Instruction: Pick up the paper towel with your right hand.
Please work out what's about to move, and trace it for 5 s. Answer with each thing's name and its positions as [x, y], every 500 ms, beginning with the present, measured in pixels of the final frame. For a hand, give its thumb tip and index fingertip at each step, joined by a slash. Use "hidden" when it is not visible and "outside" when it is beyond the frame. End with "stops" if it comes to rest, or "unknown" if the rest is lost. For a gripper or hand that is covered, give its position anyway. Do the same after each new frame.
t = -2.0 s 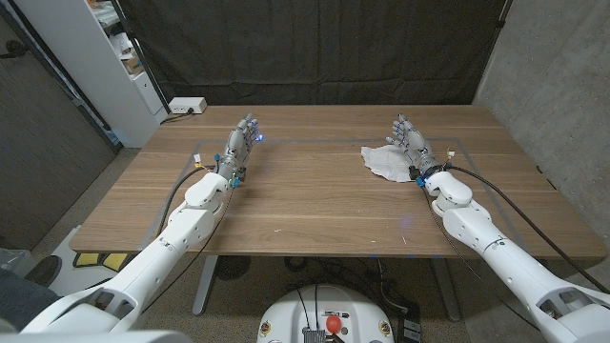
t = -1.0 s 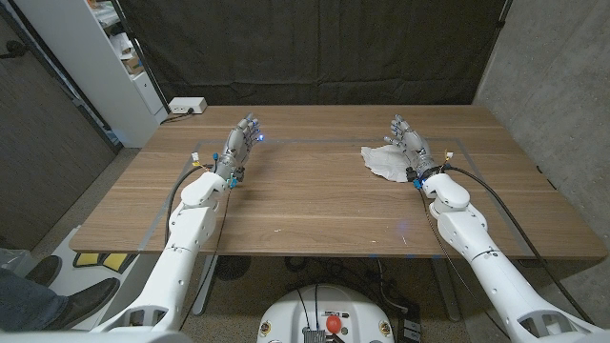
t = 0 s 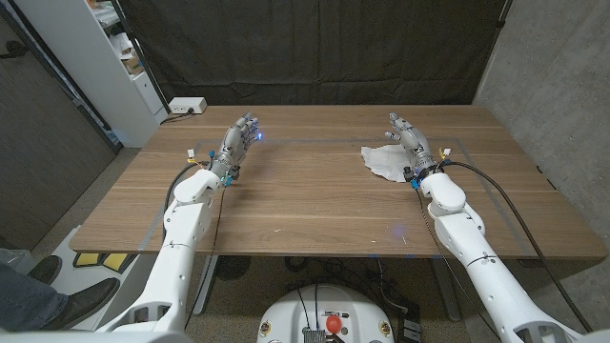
right robot hand: [391, 120]/[392, 113] [385, 120]/[389, 114] [379, 120]/[387, 115] [377, 123]/[388, 116] [378, 125]/[392, 114] [377, 126]/[392, 114] [376, 128]/[392, 113] [374, 129]/[390, 111] [372, 131]/[388, 112] [371, 133]/[387, 112] [371, 136]/[385, 114]

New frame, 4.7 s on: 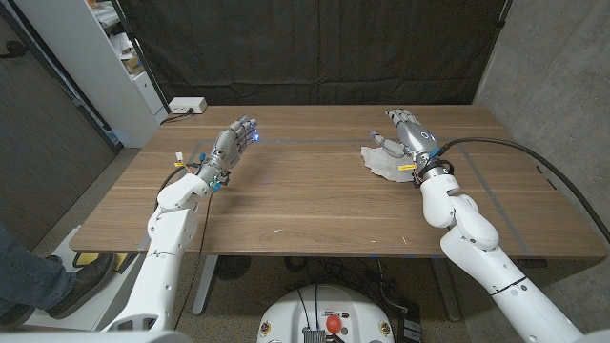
right robot hand: [371, 133]/[386, 112] [371, 137]/[384, 116] [371, 141]/[382, 119] [370, 145]/[382, 122] [370, 149]/[382, 126] [371, 153]/[383, 129] [373, 157]/[385, 133] [375, 160]/[386, 138] [377, 163]/[388, 142] [379, 167]/[390, 146] [381, 170]/[391, 151]

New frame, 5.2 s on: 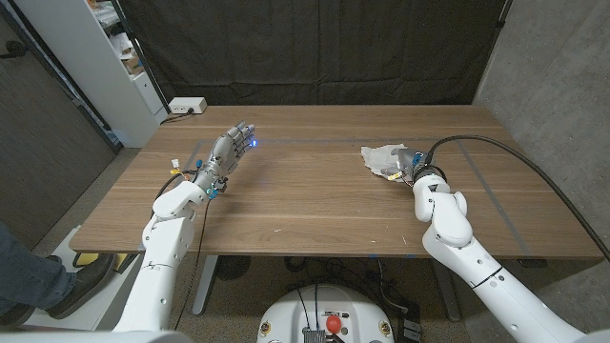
right robot hand: [381, 171]/[392, 152] [383, 174]/[394, 156] [384, 176]/[394, 159] stops

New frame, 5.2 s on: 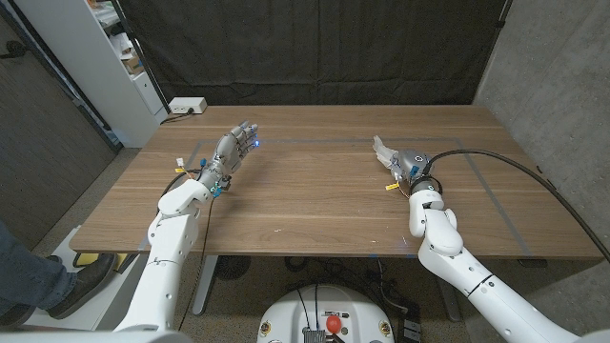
white paper towel: [392, 158] [393, 155] [392, 151] [391, 146] [388, 139] [384, 132] [382, 126] [380, 120] [378, 114] [379, 111] [379, 108]
right robot hand: [392, 167]/[393, 162] [394, 161]/[394, 157] [394, 158]/[393, 153] [393, 154]/[392, 149] [390, 148]/[389, 144] [387, 142]/[385, 138] [386, 137]/[383, 133] [384, 132]/[381, 128] [383, 128]/[380, 123] [384, 125]/[381, 121] [384, 122]/[382, 118]

